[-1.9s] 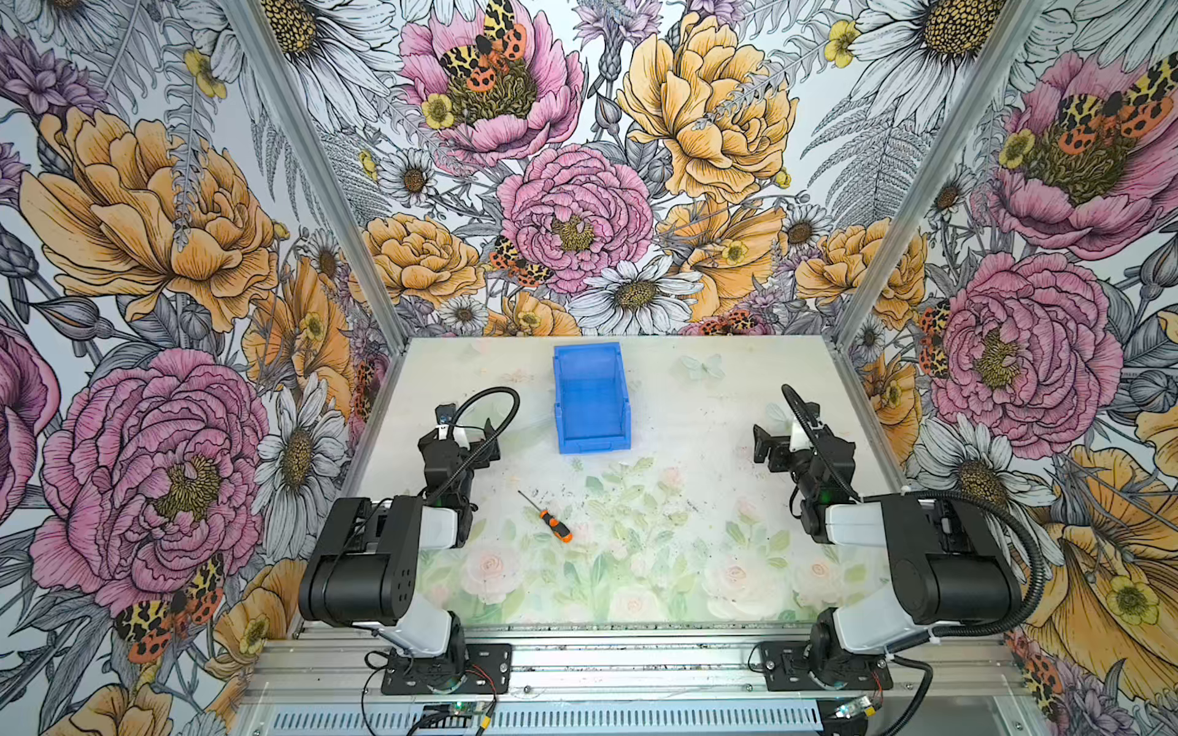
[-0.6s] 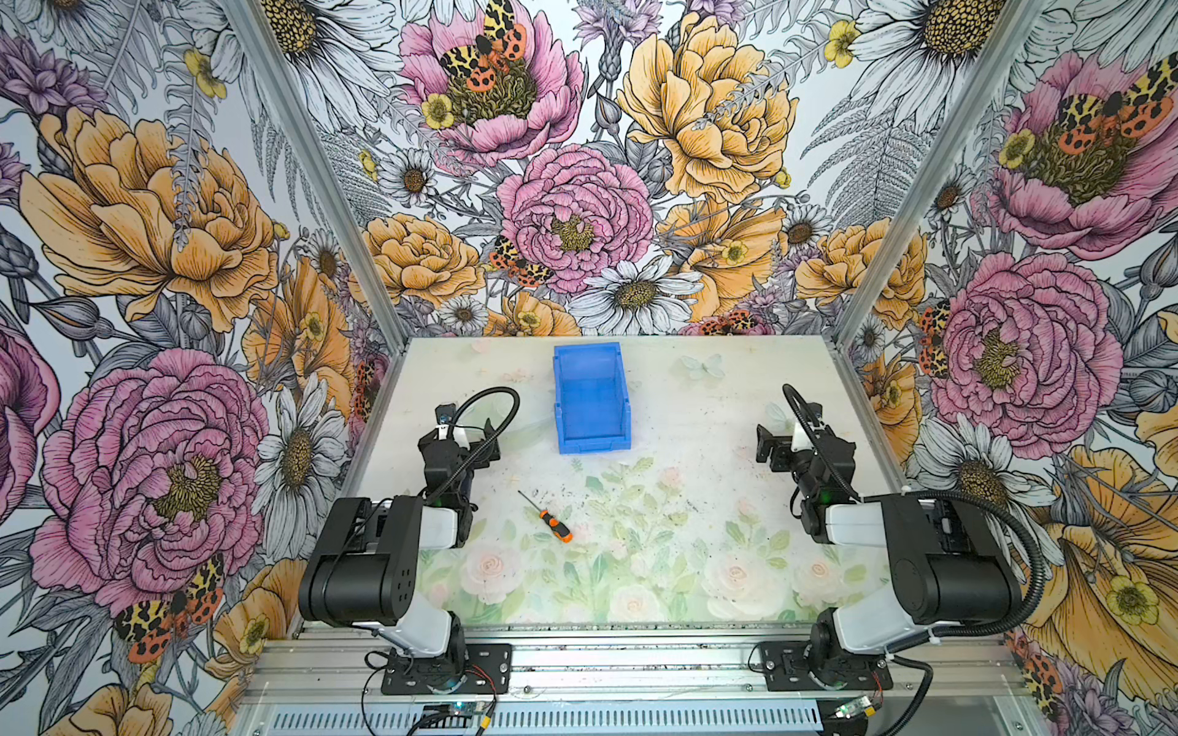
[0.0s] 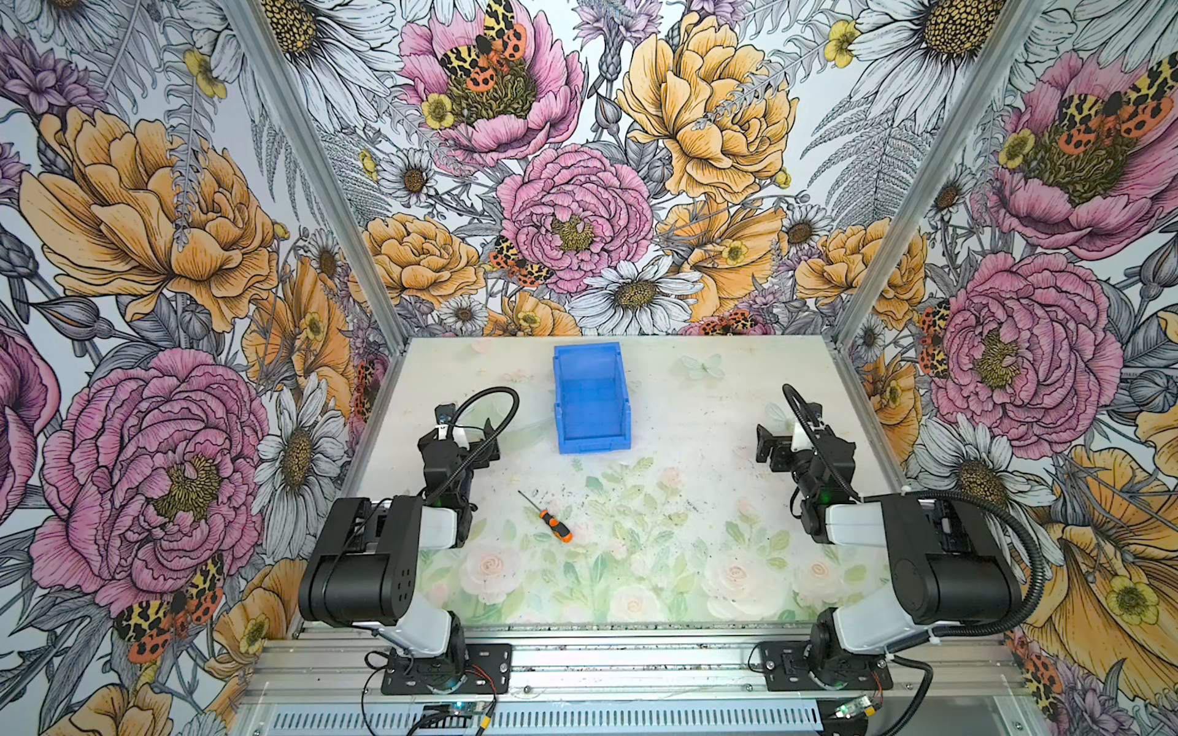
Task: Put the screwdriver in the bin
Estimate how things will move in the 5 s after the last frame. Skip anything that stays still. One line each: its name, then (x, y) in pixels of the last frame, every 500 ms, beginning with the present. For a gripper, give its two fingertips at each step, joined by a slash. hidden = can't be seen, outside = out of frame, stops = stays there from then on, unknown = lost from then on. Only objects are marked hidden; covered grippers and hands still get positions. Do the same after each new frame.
left gripper: (460, 447)/(493, 449) (449, 443)/(484, 445) (458, 451)/(493, 453) (482, 470)/(512, 477) (509, 491)/(535, 493) (529, 507)/(556, 499) (536, 515)/(560, 504) (542, 523)/(563, 509) (549, 525)/(562, 516) (555, 520)/(566, 513) (563, 504)/(574, 497)
right gripper: (757, 460)/(758, 429) (766, 451)/(768, 421) (762, 462)/(769, 434) (713, 474)/(710, 450) (675, 493)/(661, 472) (664, 511)/(643, 492) (668, 513)/(646, 493) (672, 516)/(649, 494) (683, 507)/(659, 484) (689, 504)/(667, 479) (693, 501)/(671, 474)

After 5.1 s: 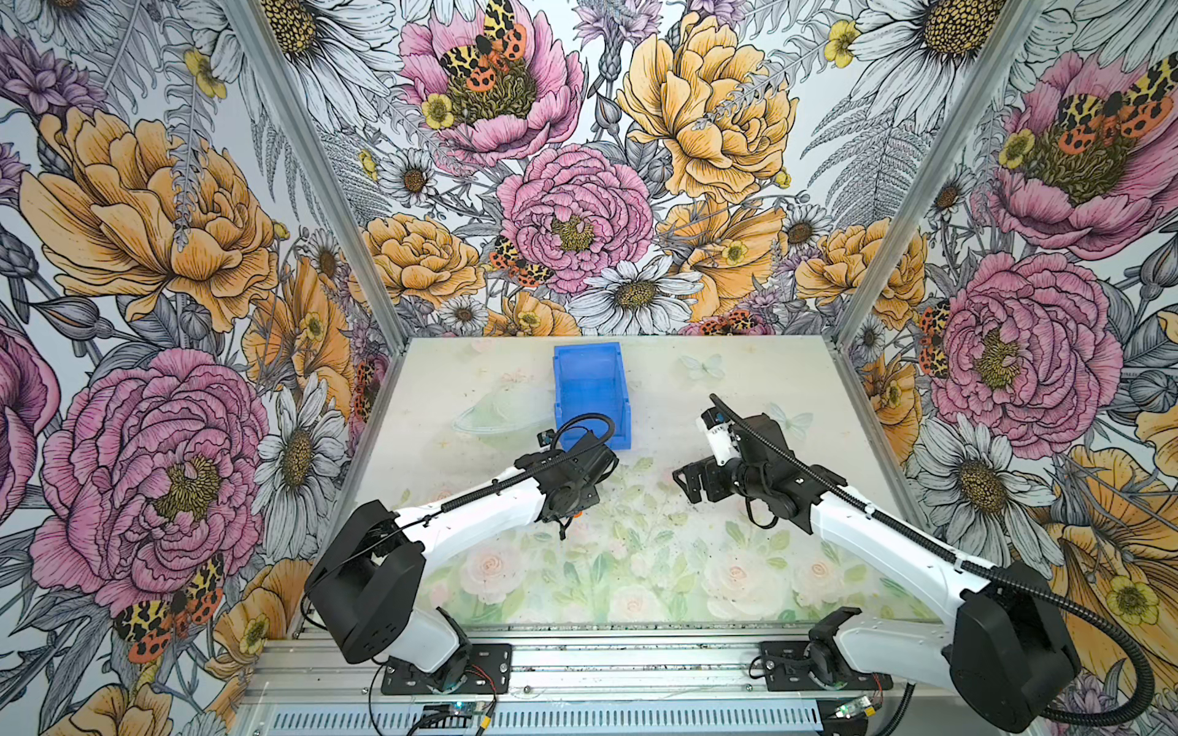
orange and black screwdriver: (565, 497) hidden hidden (596, 408) (596, 410) (596, 414) (601, 413) stops
left gripper: (565, 500)/(576, 493) (582, 458)/(593, 453) (596, 412)/(607, 408) (595, 408)/(606, 405) (593, 412)/(604, 408) (593, 416)/(605, 412) (593, 412)/(620, 407) (589, 415)/(617, 413) (539, 447)/(569, 450) (482, 464)/(514, 467) (468, 456)/(502, 458)
right gripper: (694, 500)/(672, 473) (694, 500)/(672, 473) (694, 500)/(672, 473) (696, 499)/(674, 471) (696, 499)/(674, 471) (692, 502)/(670, 474) (698, 497)/(677, 468) (708, 493)/(691, 459) (720, 489)/(711, 453) (731, 482)/(727, 449) (749, 470)/(750, 438)

